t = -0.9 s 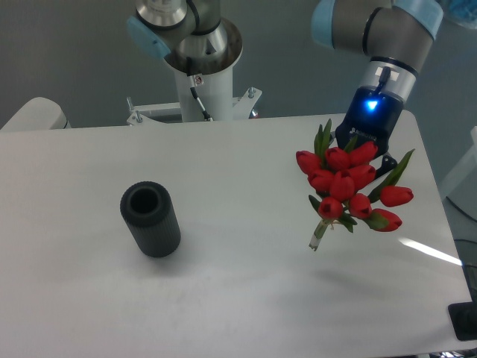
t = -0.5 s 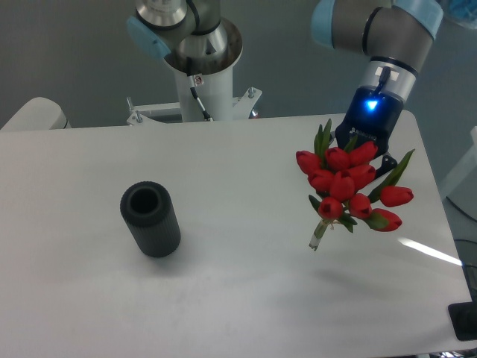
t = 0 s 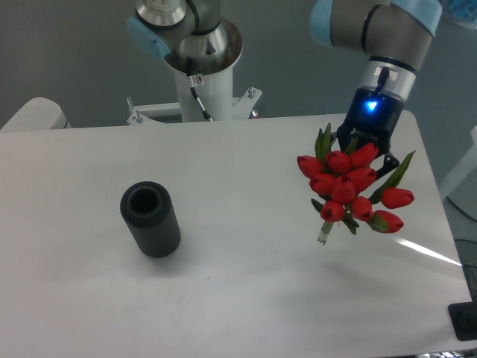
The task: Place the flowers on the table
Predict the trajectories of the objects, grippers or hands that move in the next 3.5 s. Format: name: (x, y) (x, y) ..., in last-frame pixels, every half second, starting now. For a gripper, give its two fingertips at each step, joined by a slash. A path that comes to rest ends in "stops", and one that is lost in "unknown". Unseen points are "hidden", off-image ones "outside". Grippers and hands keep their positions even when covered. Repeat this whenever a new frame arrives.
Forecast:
bouquet of red tulips: (352, 189) (337, 203) (316, 217) (294, 229) (285, 239) (280, 250) stops
gripper: (343, 205)/(332, 200) (346, 205)/(336, 201) (328, 213)/(319, 209) (307, 217)/(301, 211) (301, 229)/(295, 223) (297, 239)/(291, 232) (314, 254)/(291, 226) (365, 257)/(334, 226)

